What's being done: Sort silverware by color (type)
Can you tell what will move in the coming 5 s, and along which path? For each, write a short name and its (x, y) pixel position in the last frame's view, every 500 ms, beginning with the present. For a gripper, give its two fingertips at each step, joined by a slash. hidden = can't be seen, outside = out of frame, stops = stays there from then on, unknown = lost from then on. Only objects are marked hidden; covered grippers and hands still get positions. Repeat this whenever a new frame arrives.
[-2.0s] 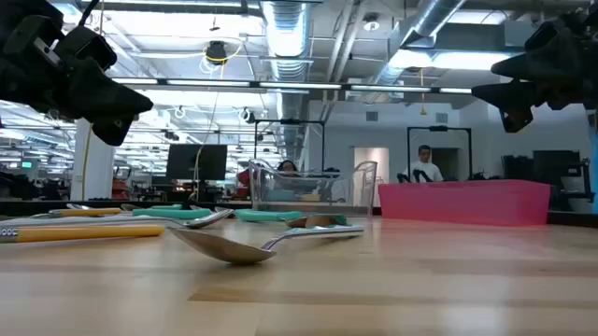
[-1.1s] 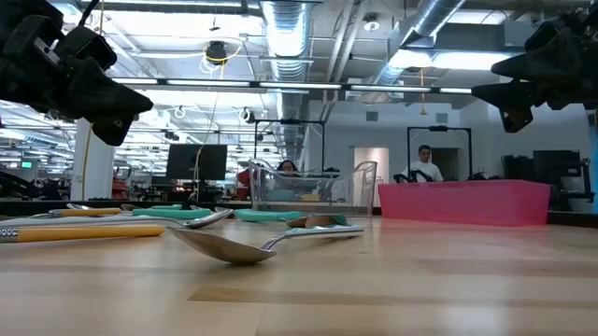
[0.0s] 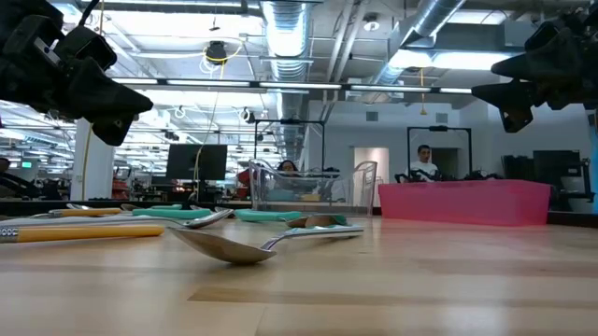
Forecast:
robot's left gripper: (148, 107)/(148, 106) (148, 107)/(148, 106) (148, 107)/(148, 106) (150, 107)/(149, 106) (156, 107)/(156, 106) (162, 71)/(161, 69) (169, 73)/(169, 72) (169, 79)/(169, 78) (168, 63)/(167, 58) outside (110, 41)/outside
robot's right gripper: (490, 72)/(472, 94) (490, 72)/(472, 94) (490, 72)/(472, 94) (489, 35)/(471, 62) (483, 42)/(468, 69) (471, 56)/(463, 78) (468, 58)/(462, 78) (467, 66)/(462, 85) (466, 66)/(462, 85) (472, 19)/(467, 40) (431, 8)/(429, 25)

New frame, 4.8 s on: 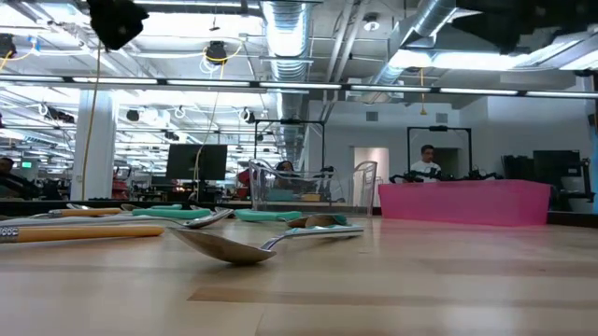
robot's left gripper: (143, 17)/outside (53, 63)/outside outside outside outside outside outside outside (86, 63)/(82, 61) outside outside
robot's right gripper: (452, 5)/(449, 24) (404, 24)/(403, 38) (384, 48)/(384, 57) (382, 47)/(383, 57) (382, 48)/(383, 58) (382, 48)/(383, 59) (384, 53)/(385, 63) (383, 50)/(384, 61) (379, 18)/(378, 37) outside/(341, 2) outside

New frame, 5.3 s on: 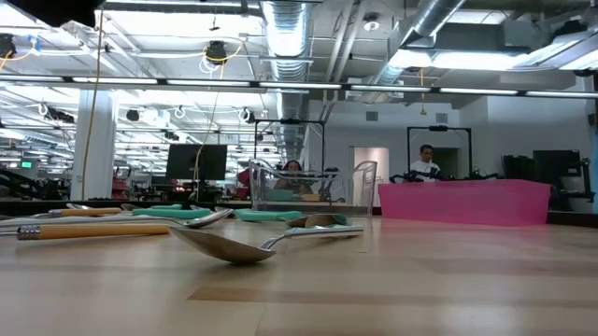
yellow-handled utensil: hidden (149, 4) (138, 11) (144, 13) (152, 14) (152, 14) (155, 14) (187, 27) (345, 22) hidden hidden
robot's left gripper: outside outside outside outside outside outside outside outside (220, 10)/outside stops
robot's right gripper: outside outside outside outside outside outside outside outside (408, 35)/(408, 36) outside outside

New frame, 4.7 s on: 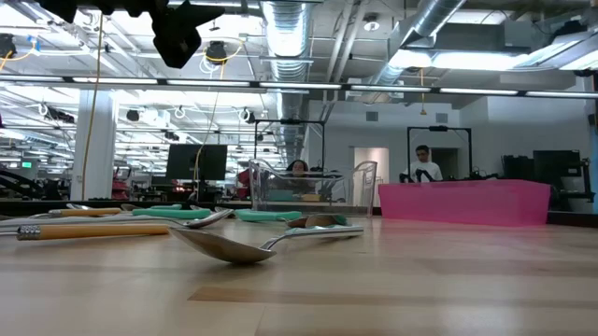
robot's left gripper: (221, 10)/outside (221, 11)/outside (226, 18)/outside (226, 18)/outside (226, 18)/outside (226, 18)/outside (225, 18)/outside (195, 83)/(195, 61) (193, 153)/(197, 149) (174, 190)/(177, 192) (171, 201)/(172, 202)
robot's right gripper: outside outside outside outside outside outside outside (594, 7)/(586, 47) outside/(472, 13) outside/(473, 13) outside/(468, 19)

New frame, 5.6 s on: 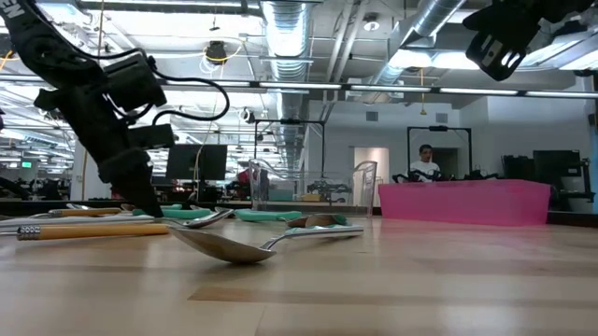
teal-handled spoon: (155, 214) (167, 200) (180, 186) (193, 167) (208, 127) (224, 87) (237, 66) (249, 59) (257, 53) (260, 52) (263, 50)
robot's left gripper: (152, 220)/(152, 223) (150, 225)/(151, 225) (178, 208)/(179, 207) (218, 161)/(219, 159) (236, 95)/(237, 93) (237, 60)/(239, 59) (253, 67)/(255, 66) (269, 48)/(272, 48) (270, 37)/(273, 37) (274, 23)/(277, 22) (277, 27)/(279, 26)
robot's right gripper: outside/(468, 22) outside/(465, 24) outside/(462, 21) (454, 7)/(444, 32) (417, 39)/(419, 53) (360, 45)/(372, 63) (296, 25)/(312, 44) (275, 6)/(290, 26) outside/(294, 15) outside/(292, 21) (281, 0)/(289, 16)

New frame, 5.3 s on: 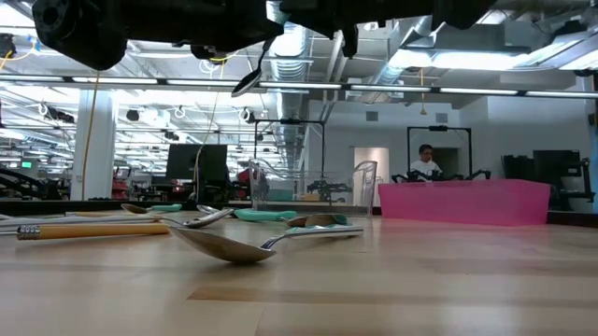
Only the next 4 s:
teal-handled spoon: (265, 49) (274, 67) (335, 78) (404, 101) (451, 150) (462, 175) hidden hidden hidden
robot's left gripper: (278, 29)/(280, 28) (275, 32)/(286, 29) (266, 44)/(285, 40) (261, 36)/(276, 24) (257, 46)/(271, 35) (257, 46)/(271, 34) (256, 53)/(270, 42) stops
robot's right gripper: (283, 8)/(286, 14) (284, 18)/(287, 23) (314, 34)/(317, 38) (404, 76)/(408, 78) (431, 138)/(435, 139) (437, 165)/(440, 165) (442, 194)/(444, 194) (439, 203)/(443, 203) (439, 203)/(442, 203)

